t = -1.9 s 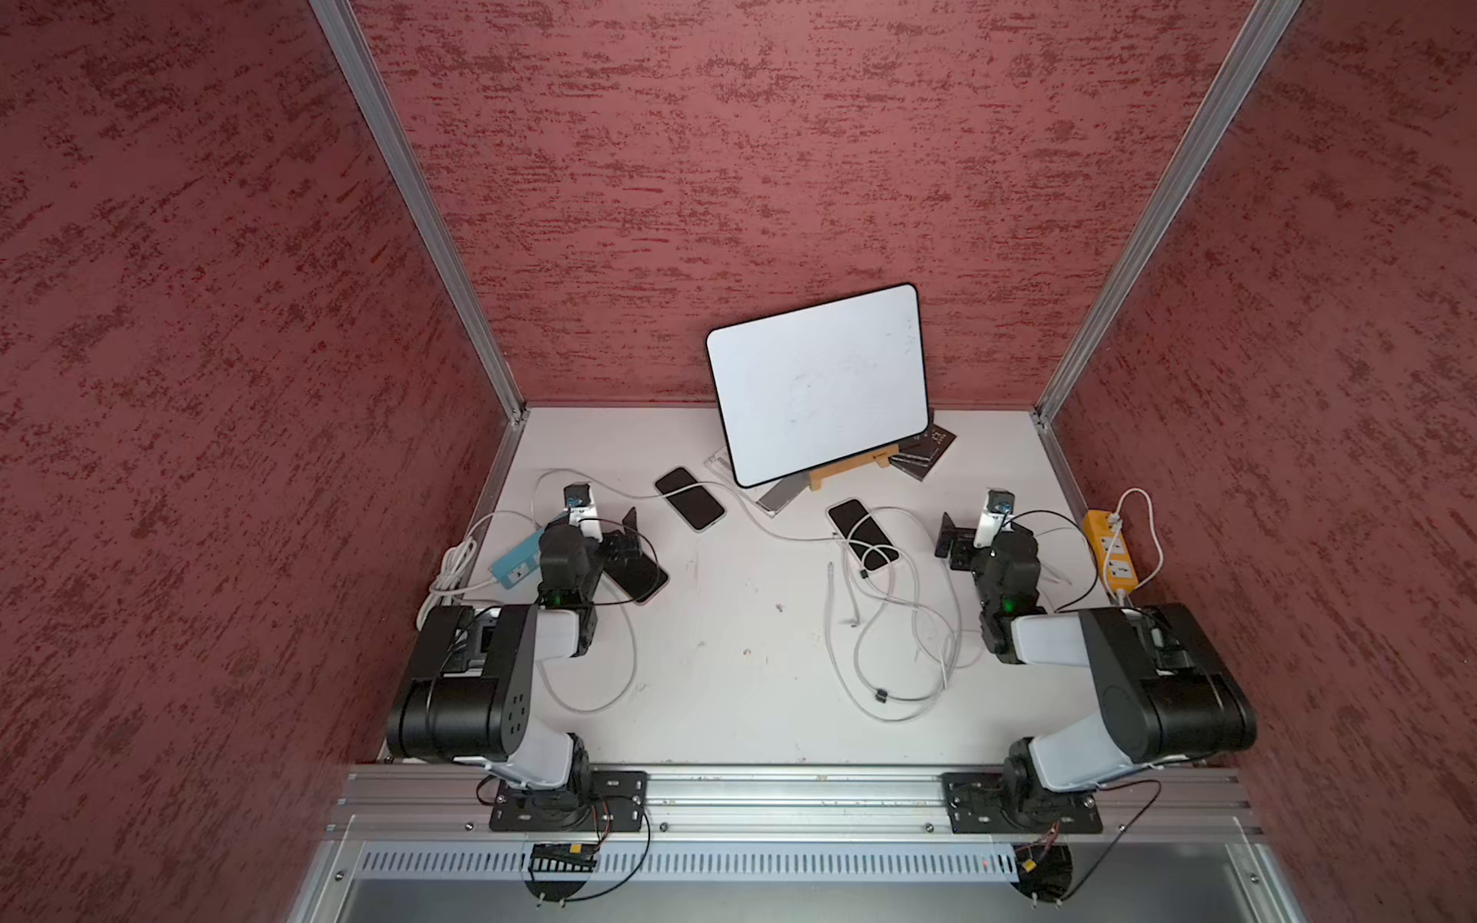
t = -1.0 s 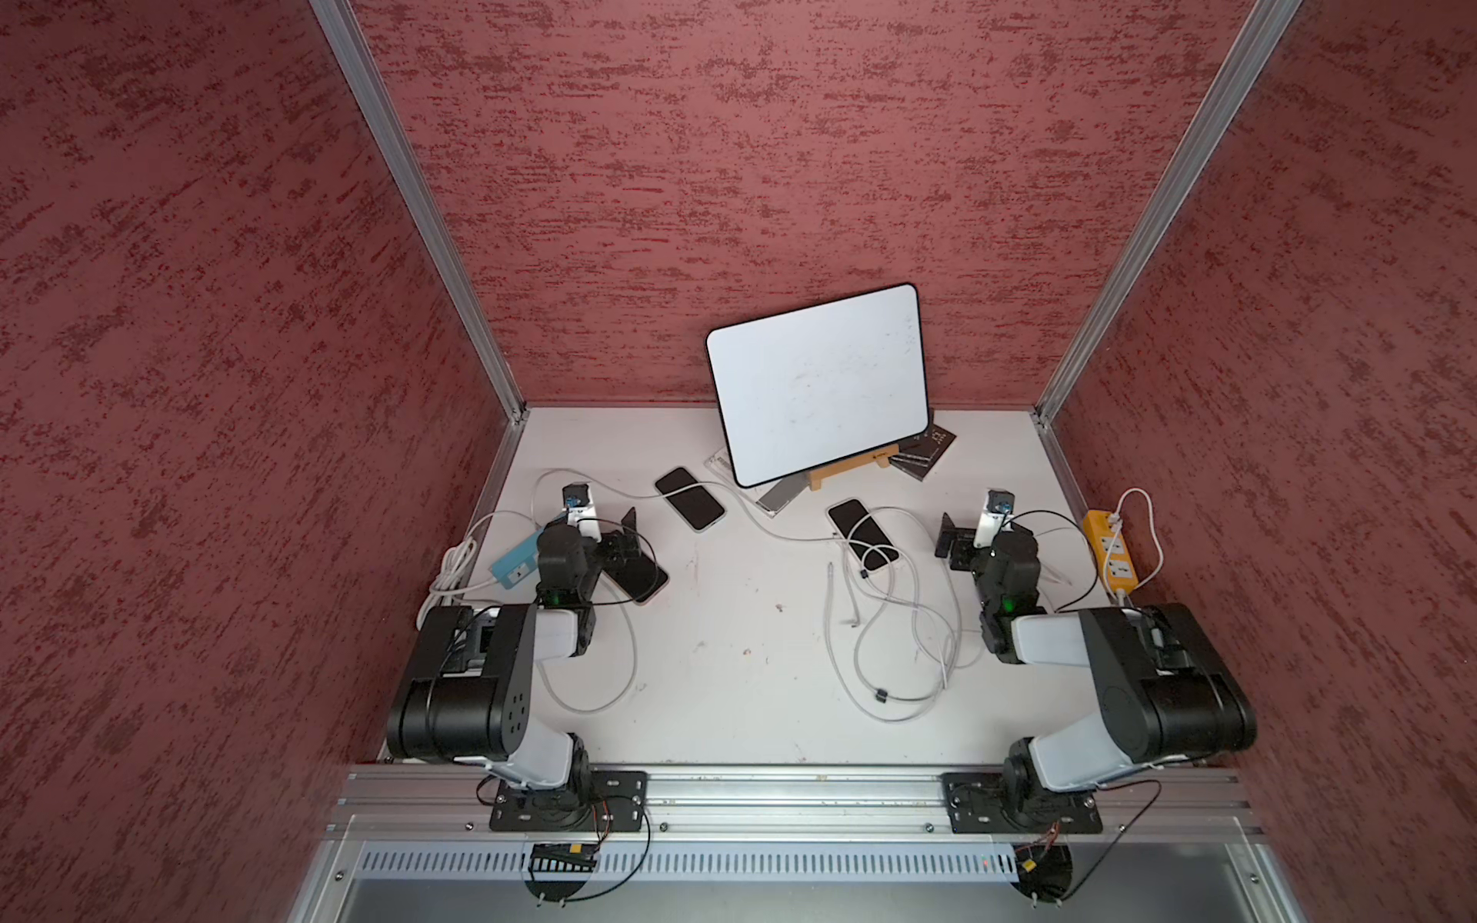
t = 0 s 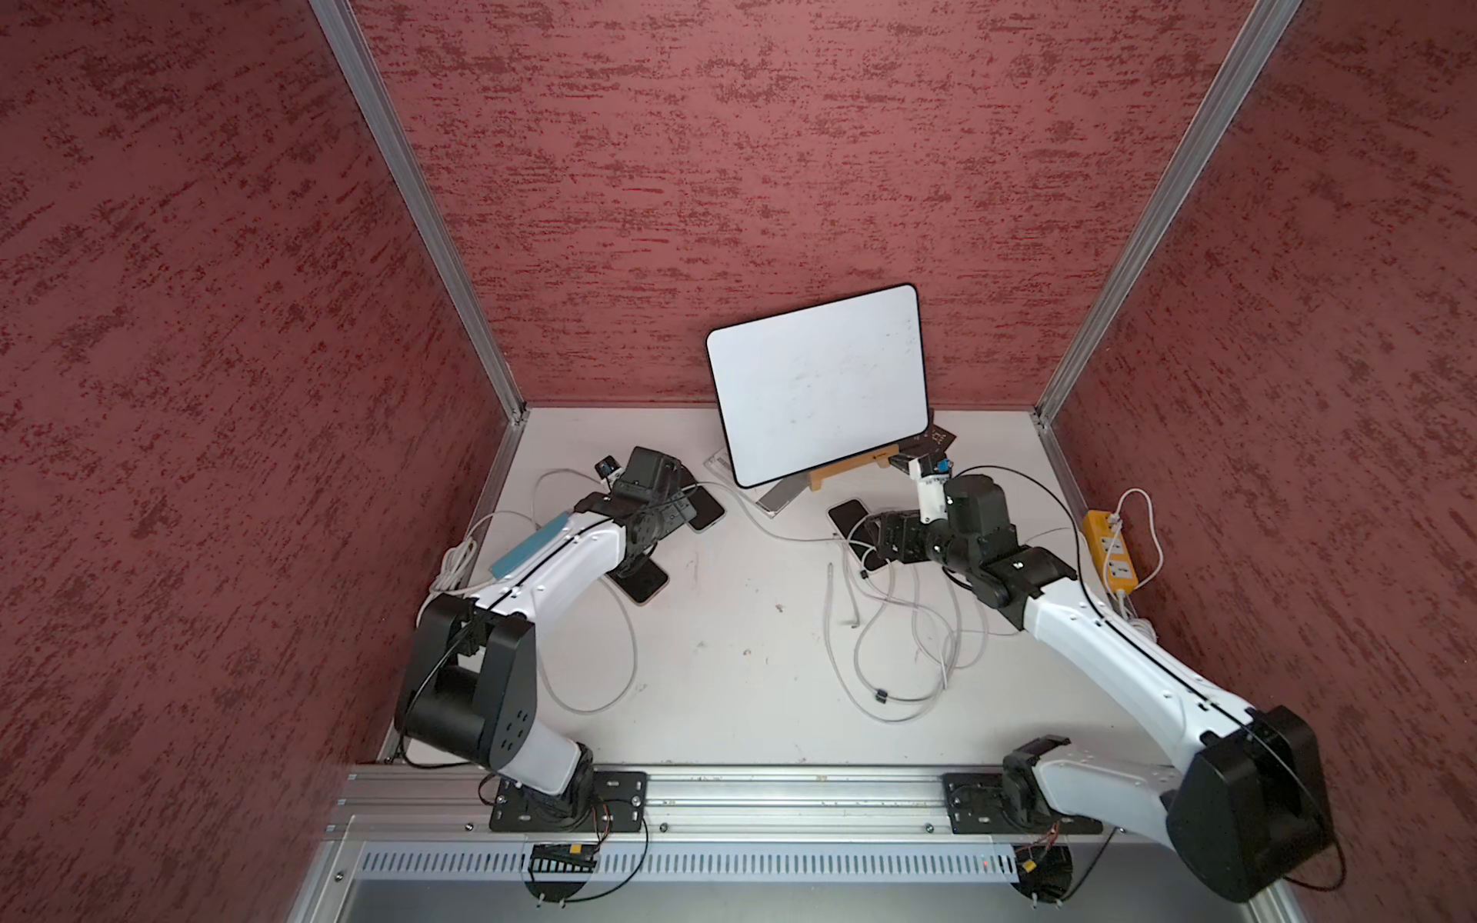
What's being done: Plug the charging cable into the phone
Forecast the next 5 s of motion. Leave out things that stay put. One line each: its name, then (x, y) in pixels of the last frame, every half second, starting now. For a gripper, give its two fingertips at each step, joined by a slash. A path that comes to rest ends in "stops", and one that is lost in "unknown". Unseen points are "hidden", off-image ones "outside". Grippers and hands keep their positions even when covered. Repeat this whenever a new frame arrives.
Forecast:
white charging cable: (905, 600) (905, 600) (905, 600) (905, 600) (905, 600) (905, 600) (905, 600) (905, 600) (894, 595) (855, 605) (849, 607)
robot's left gripper: (630, 539)/(676, 506) (615, 574)/(660, 540) (612, 585)/(654, 551) (616, 574)/(649, 549) (626, 566)/(659, 539) (630, 569)/(664, 542) (629, 572)/(663, 546) (628, 575)/(663, 549) (626, 575)/(661, 548) (606, 576)/(640, 547) (602, 581)/(635, 551)
robot's right gripper: (868, 520)/(915, 516) (860, 546)/(909, 539) (856, 551)/(905, 544) (851, 560)/(896, 553) (851, 579)/(892, 571) (833, 614)/(865, 598) (833, 631)/(856, 595) (844, 635)/(852, 600) (796, 573)/(797, 569) (704, 626)/(710, 596) (733, 632)/(718, 589)

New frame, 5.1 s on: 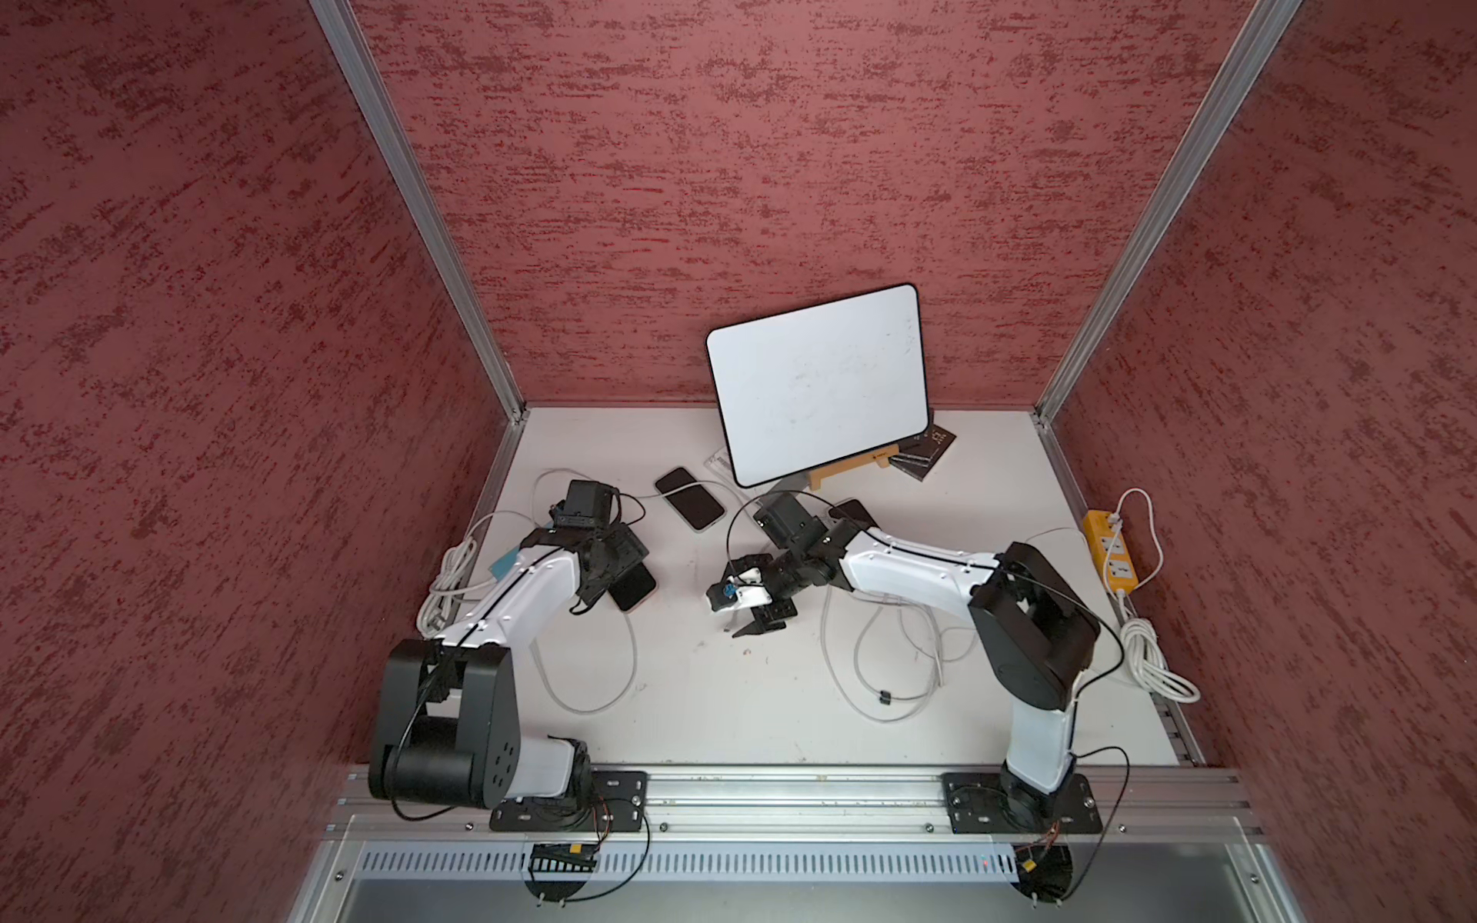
black phone with pink edge: (621, 575) (621, 575) (621, 575) (621, 575) (621, 575) (621, 575) (623, 575) (639, 547) (657, 547) stops
robot's left gripper: (602, 581)/(635, 551) (602, 581)/(635, 552) (602, 582)/(636, 552) (602, 582)/(636, 552) (603, 582)/(636, 553) (603, 584)/(637, 555) (605, 583)/(638, 554) (624, 554)/(655, 527) (645, 551)/(676, 527) stops
robot's right gripper: (736, 634)/(719, 592) (734, 634)/(722, 603) (736, 634)/(727, 611) (735, 631)/(728, 614) (735, 632)/(729, 614) (733, 630)/(728, 618) (722, 613)/(721, 608) (722, 601)/(723, 599) (707, 612)/(708, 611) (688, 610)/(690, 610) (684, 605)/(686, 605)

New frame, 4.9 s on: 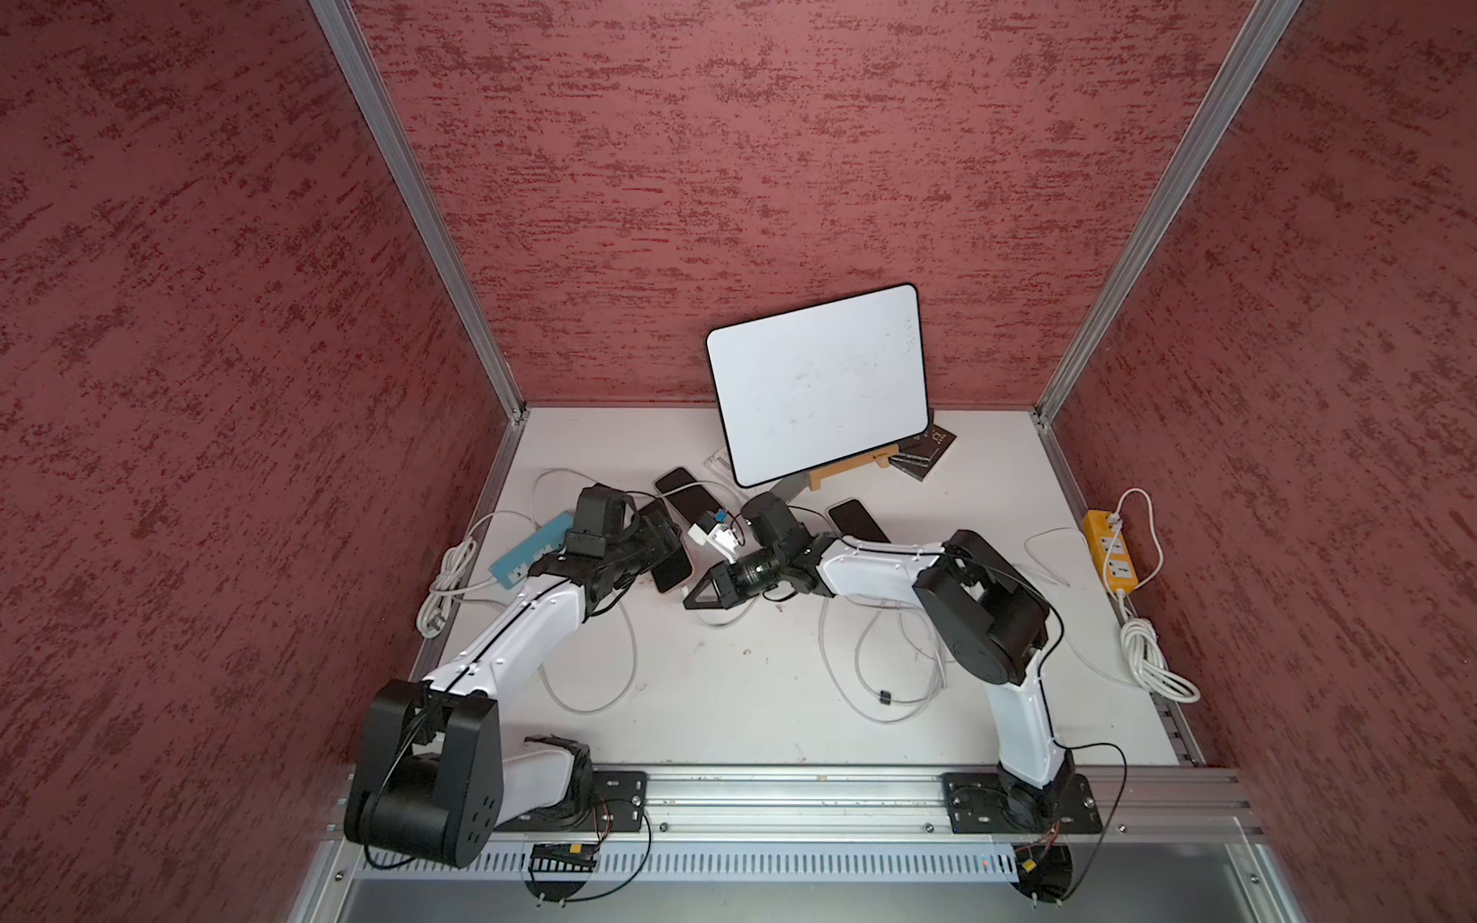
black phone with pink edge: (660, 547) (660, 549) (660, 549) (660, 549) (660, 549) (661, 549) (661, 548) (656, 541) (654, 542) (649, 568) (637, 592)
robot's left gripper: (648, 554)/(679, 531) (646, 556)/(678, 531) (646, 556)/(678, 531) (646, 556)/(678, 532) (646, 558)/(678, 534) (648, 557)/(679, 533) (648, 557)/(680, 533) (641, 548)/(674, 525) (637, 548)/(671, 526) (638, 572)/(673, 549) (617, 600)/(652, 571)
robot's right gripper: (684, 605)/(686, 604) (683, 612)/(685, 611) (680, 611)/(682, 610) (680, 612)/(682, 612) (681, 608)/(683, 608) (684, 604)/(686, 604) (684, 603)/(686, 602) (678, 591)/(679, 591) (676, 591)/(678, 591) (680, 573)/(689, 571) (722, 569)/(734, 564)

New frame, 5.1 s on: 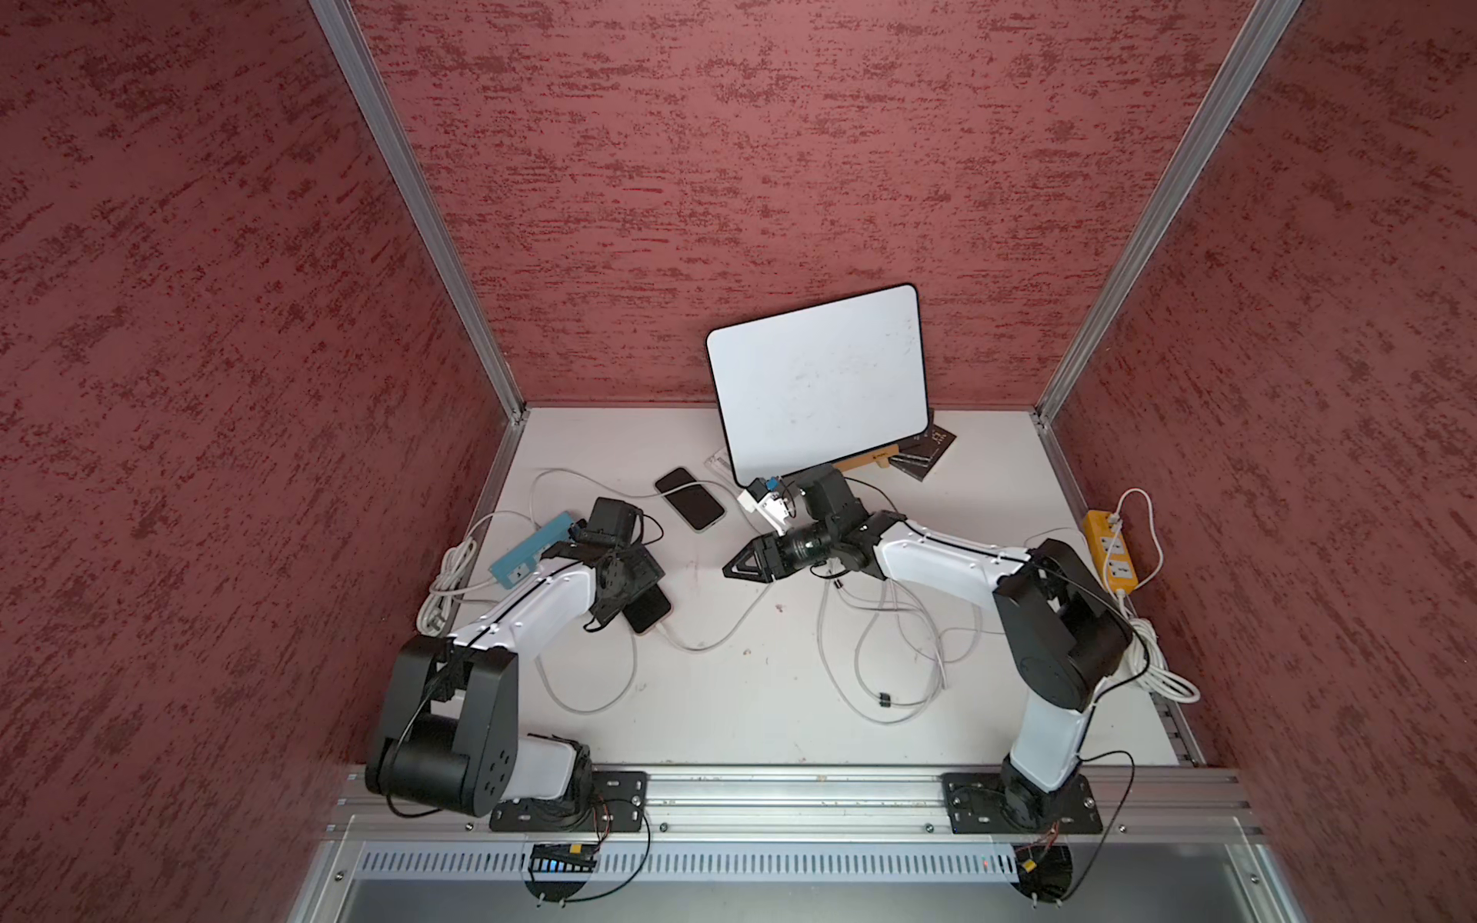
black phone: (690, 498) (690, 498) (690, 498) (690, 498) (693, 497) (693, 502) (688, 516) (695, 541) stops
robot's left gripper: (616, 602)/(651, 573) (595, 575)/(642, 538) (653, 526)/(696, 497) (668, 522)/(710, 496) (670, 519)/(712, 495) (673, 515)/(715, 493) (667, 531)/(707, 508) (672, 558)/(707, 541) (664, 571)/(711, 553) (671, 541)/(718, 521) (670, 535)/(715, 519)
robot's right gripper: (725, 571)/(737, 566) (738, 563)/(757, 556) (759, 566)/(782, 556) stops

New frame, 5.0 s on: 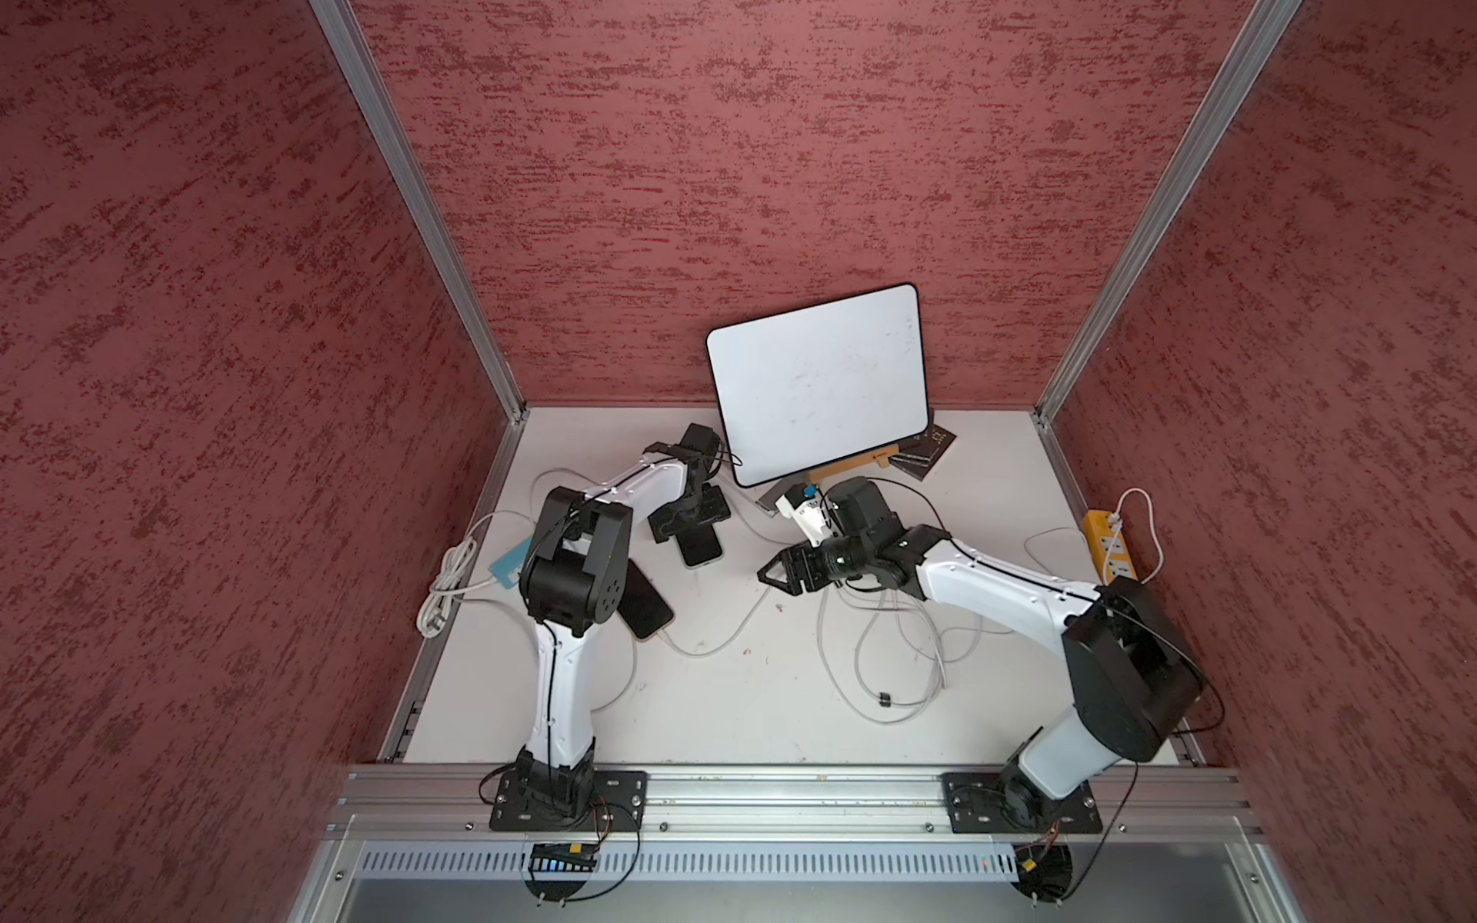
black phone: (695, 533) (693, 535) (687, 535) (685, 556) stops
robot's right gripper: (760, 576)/(784, 565) (760, 575)/(785, 564) (794, 579)/(822, 567) (842, 599)/(861, 594) (815, 593)/(827, 591) (820, 593)/(836, 591) (815, 589)/(830, 587) (820, 577)/(838, 575) (820, 572)/(834, 570) (822, 573)/(825, 573) (795, 588)/(798, 587)

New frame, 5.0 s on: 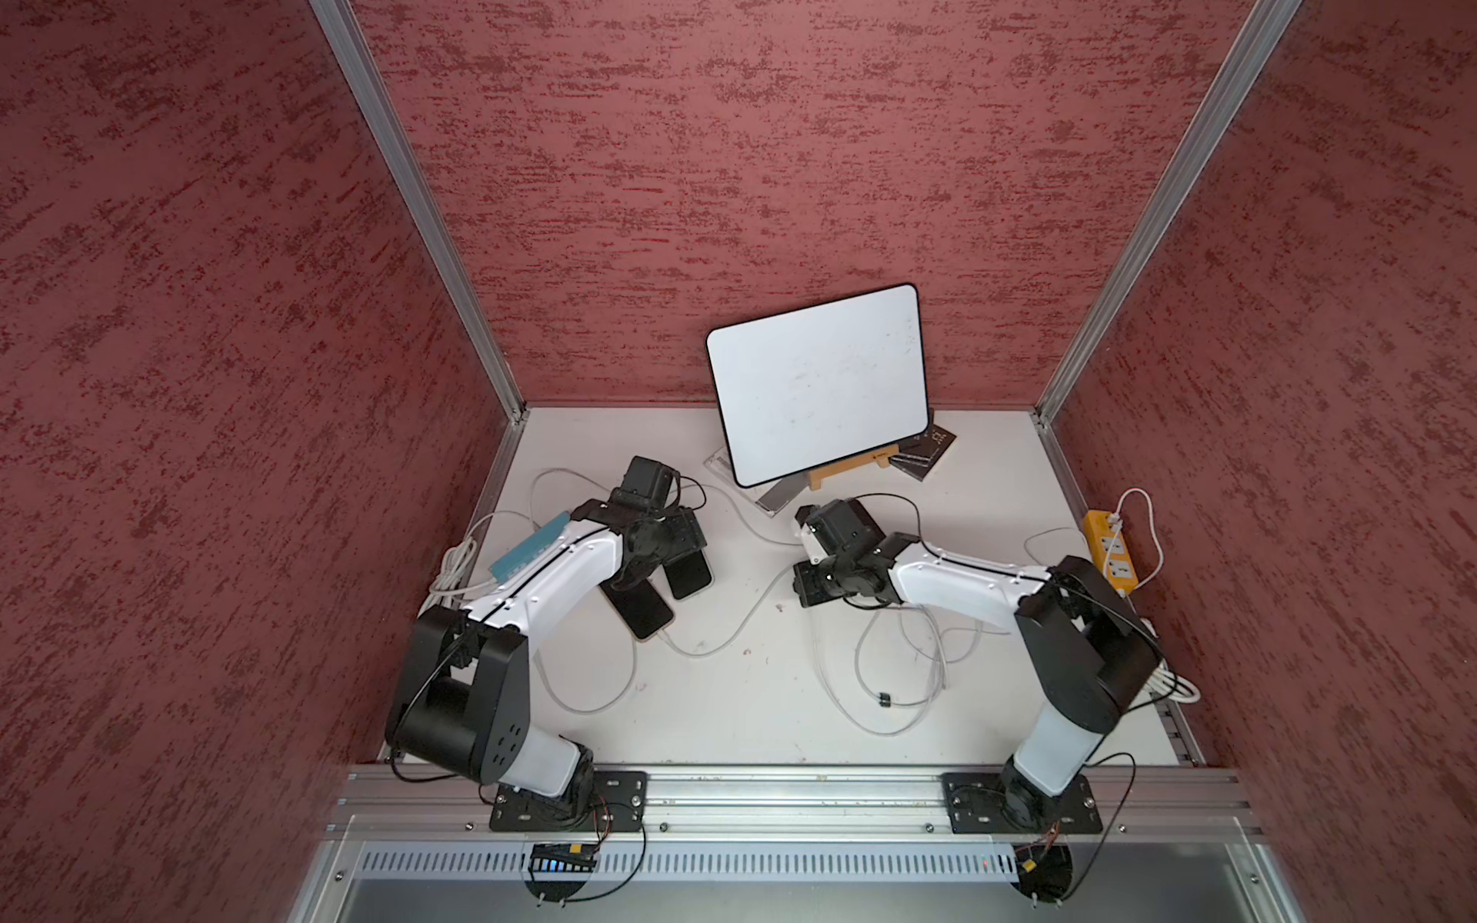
black phone: (683, 561) (685, 552) (687, 543) (684, 540) (674, 548) (664, 555) (661, 560) (660, 561) (660, 561) (660, 561) (660, 538)
white looped charging cable: (879, 660) (871, 658) (863, 656) (858, 656) (856, 658) (854, 660) (854, 660) (854, 660) (854, 660) (856, 662) (843, 658)
robot's left gripper: (662, 558)/(700, 538) (667, 529)/(702, 507) (676, 534)/(710, 513) (659, 549)/(696, 524) (646, 553)/(682, 528) (643, 557)/(678, 531) (640, 560)/(675, 533) (640, 562)/(675, 535) (639, 562)/(675, 535) (639, 562)/(675, 535) (643, 540)/(677, 514)
robot's right gripper: (795, 588)/(798, 587) (746, 598)/(747, 597) (736, 600)/(737, 598) (737, 591)/(738, 590) (731, 595)/(745, 590) (737, 611)/(751, 604) (741, 614)/(753, 609) (742, 616)/(753, 611) (743, 614)/(751, 609) (746, 612)/(748, 610) (705, 617)/(707, 615)

